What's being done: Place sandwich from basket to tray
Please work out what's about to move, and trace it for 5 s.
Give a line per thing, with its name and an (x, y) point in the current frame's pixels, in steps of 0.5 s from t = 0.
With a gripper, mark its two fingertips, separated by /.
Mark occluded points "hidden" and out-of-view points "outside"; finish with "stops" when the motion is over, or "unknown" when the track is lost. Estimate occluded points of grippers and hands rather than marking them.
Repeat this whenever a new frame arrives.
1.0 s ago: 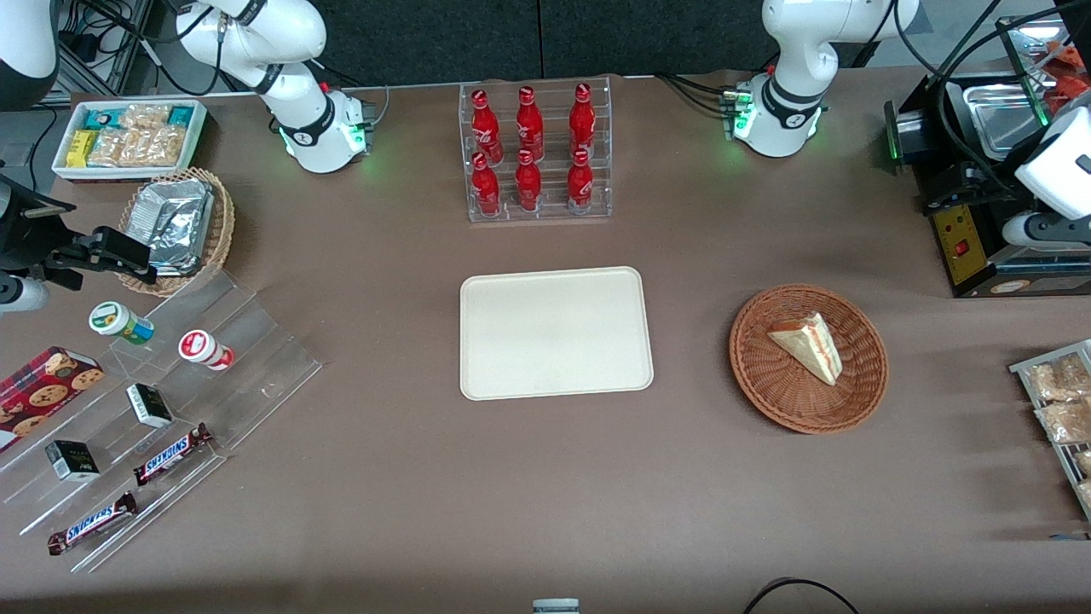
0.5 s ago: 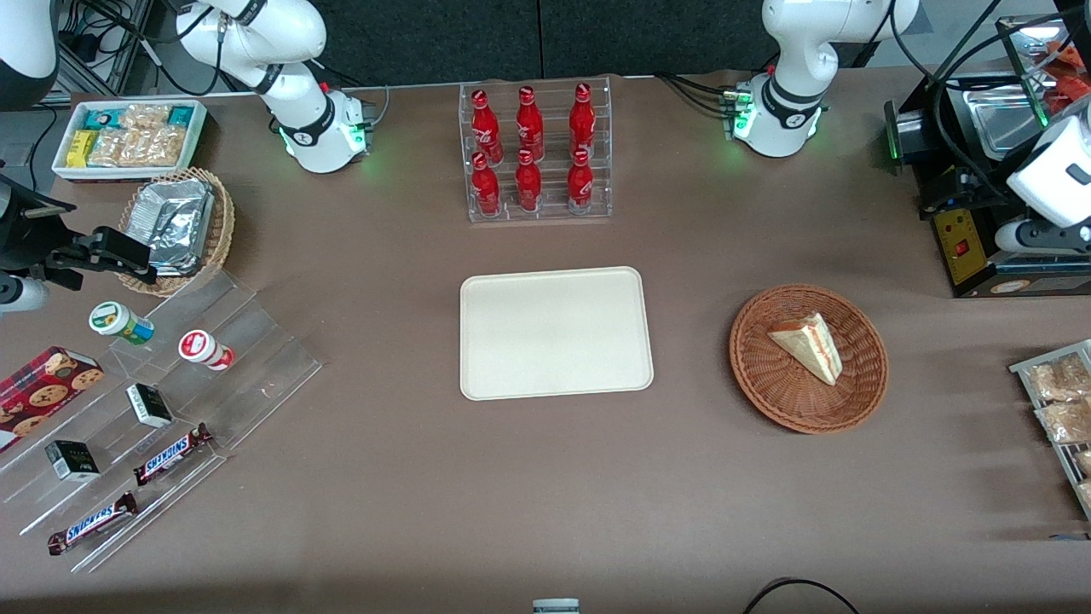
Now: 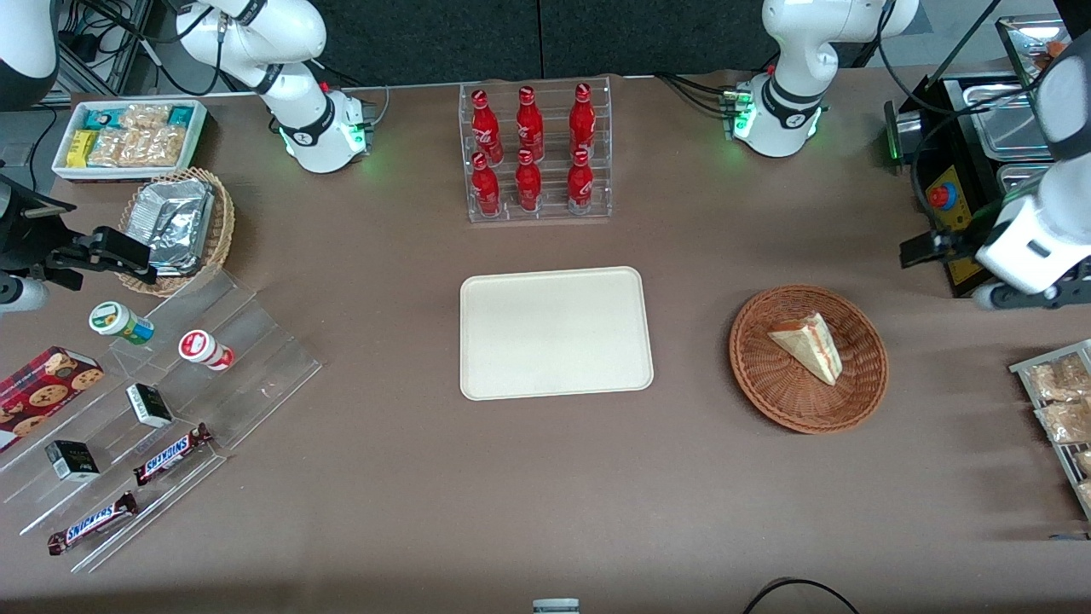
triangular sandwich: (810, 346) (810, 346) (810, 346) (810, 346) (810, 346) (810, 346) (810, 346) (799, 333) (688, 327) (622, 323) (589, 321)
gripper: (905, 262)/(968, 257) (861, 310)/(909, 290) (811, 327)/(847, 297) (795, 329)/(829, 300) (793, 334)/(826, 305) (801, 336)/(824, 314) (806, 333)/(814, 325) (796, 310)/(803, 305) (687, 295)/(695, 292) (596, 300)/(604, 298) (568, 305)/(575, 304)

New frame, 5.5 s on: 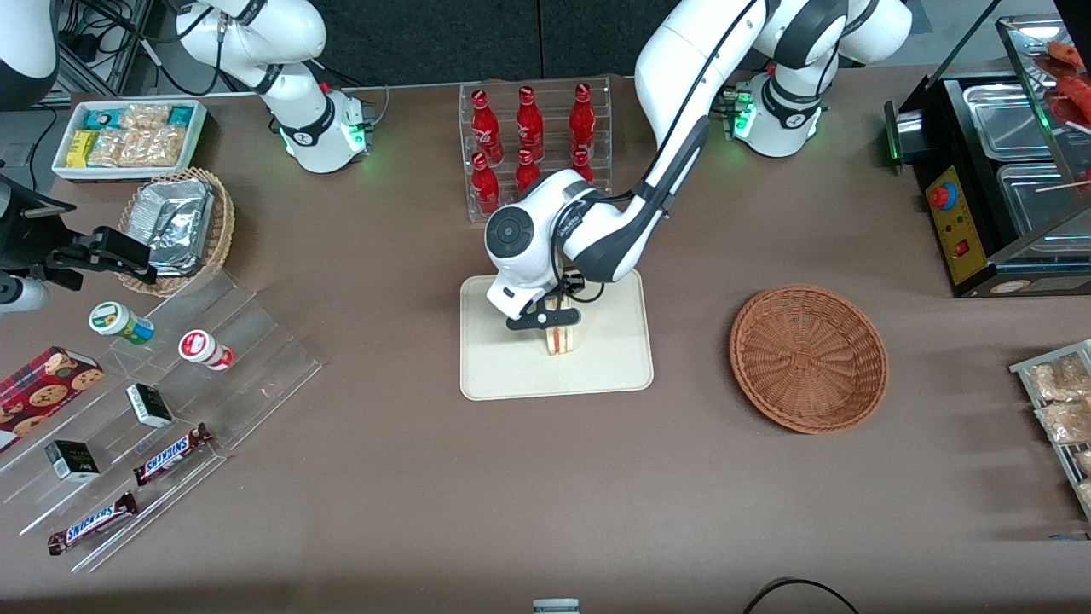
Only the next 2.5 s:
gripper: (555, 298)/(562, 297) (541, 298)/(566, 295) (590, 302)/(641, 286) (738, 291)/(800, 272) (889, 246)/(958, 239) (925, 202)/(995, 203)

